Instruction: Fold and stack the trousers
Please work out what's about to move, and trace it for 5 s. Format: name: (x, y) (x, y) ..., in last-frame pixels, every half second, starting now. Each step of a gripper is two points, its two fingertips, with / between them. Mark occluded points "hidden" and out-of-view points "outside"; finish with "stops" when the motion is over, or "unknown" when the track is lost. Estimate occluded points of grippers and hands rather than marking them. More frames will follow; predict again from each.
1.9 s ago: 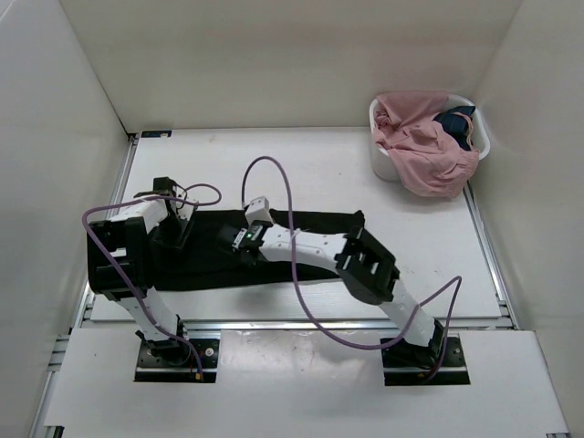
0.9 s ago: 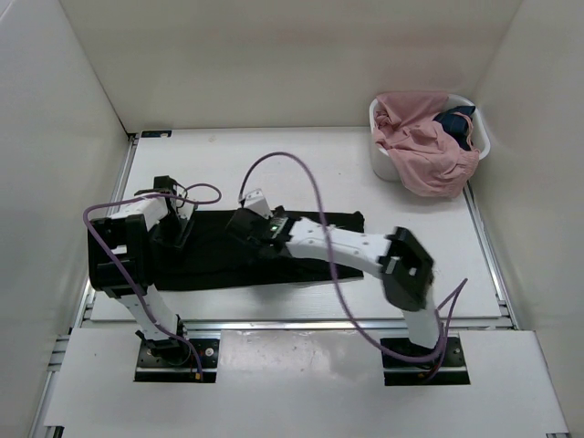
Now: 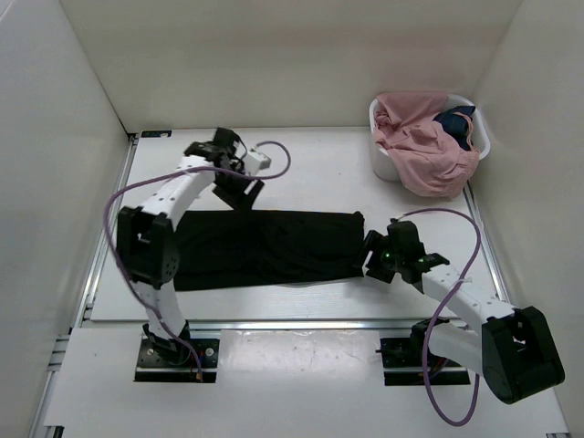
black trousers: (245, 248) (247, 250) (258, 259) (263, 262) (264, 262) (264, 262) (264, 262) (262, 260) stops
robot's left gripper: (232, 204)/(248, 215) (256, 230)/(256, 230) (252, 236)/(252, 236) (325, 189)/(333, 209) (360, 241)/(366, 259) (372, 238)/(377, 257) (378, 260)/(379, 263) (373, 242)/(373, 242) (360, 224)/(360, 224) (353, 206)/(361, 224) (314, 158)/(331, 183)
robot's right gripper: (348, 261)/(366, 271) (351, 274)/(351, 274) (357, 309)/(359, 310) (362, 301)/(374, 307) (369, 289)/(377, 298) (371, 300)/(380, 309) (369, 304)/(378, 312) (362, 300)/(370, 306) (368, 300)/(368, 300) (367, 294)/(383, 305) (370, 268)/(390, 279)

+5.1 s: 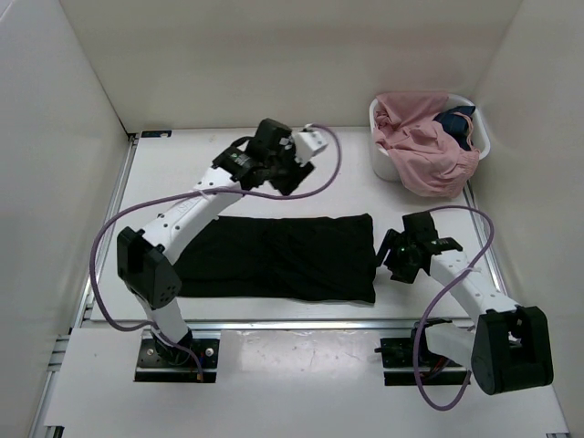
black trousers: (259, 257) (259, 257) (259, 257) (259, 257) (258, 258) (258, 258) (258, 258) (311, 251) (348, 248) (321, 256) (310, 253)
robot's left gripper: (286, 173)/(297, 186) (244, 228)/(258, 235) (260, 237)/(272, 243) (275, 239)/(275, 239) (263, 245)/(263, 245) (252, 262)/(253, 263) (248, 260)/(256, 263) (200, 248)/(216, 252) (232, 248)/(246, 252) (241, 246)/(254, 249) (218, 231)/(233, 234)
robot's right gripper: (371, 265)/(390, 276) (372, 264)/(390, 275) (372, 266)/(390, 277) (374, 265)/(392, 277) (376, 268)/(393, 280) (368, 260)/(387, 273) (363, 260)/(363, 260) (407, 229)/(407, 229) (343, 195)/(343, 195) (286, 234)/(286, 234) (239, 258)/(254, 250)

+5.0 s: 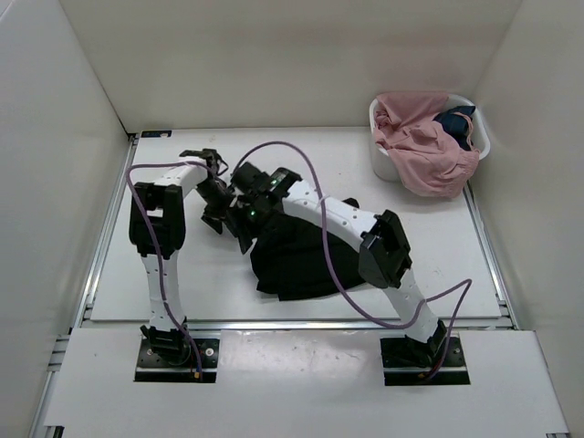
robot's left gripper: (223, 233)/(238, 236) (251, 191)/(268, 205) (285, 220)/(285, 220) (258, 203)/(260, 205) (244, 191)/(257, 201) (259, 268)/(264, 289) (250, 298)/(250, 298) (245, 294)/(245, 294) (247, 295)/(247, 295) (251, 300)/(251, 300) (248, 289)/(246, 311)
robot's right gripper: (242, 252)/(257, 246) (298, 244)/(309, 242) (343, 270)/(349, 272) (341, 273)/(345, 274) (328, 255)/(344, 260) (354, 258)/(376, 268) (356, 287)/(357, 288) (355, 223)/(376, 233) (346, 222)/(349, 224) (345, 211)/(345, 211) (339, 202)/(352, 214)

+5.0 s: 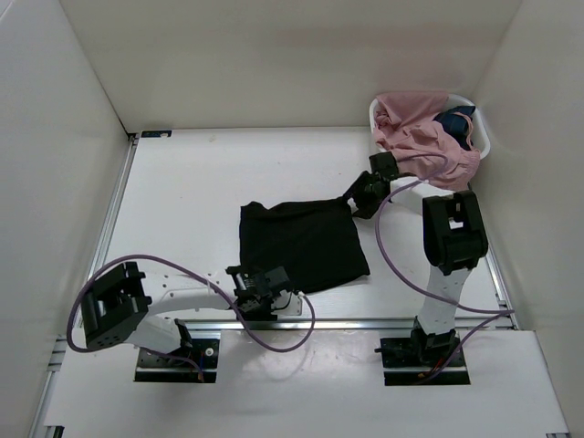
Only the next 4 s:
black trousers: (300, 247) (300, 247) (299, 247) (299, 247) (292, 239) stops
robot's left gripper: (248, 290)/(247, 310) (250, 256)/(256, 286) (229, 227)/(247, 249) (225, 212)/(245, 228) (225, 198)/(245, 213) (212, 188)/(235, 203) (122, 170)/(156, 174) (98, 241)/(132, 234) (103, 242)/(137, 234)
robot's right gripper: (340, 202)/(352, 214) (333, 207)/(355, 218) (364, 246)/(376, 250) (370, 267)/(370, 267) (351, 269)/(351, 269) (350, 268)/(380, 274) (379, 226)/(414, 233) (391, 224)/(429, 230) (397, 227)/(434, 235)

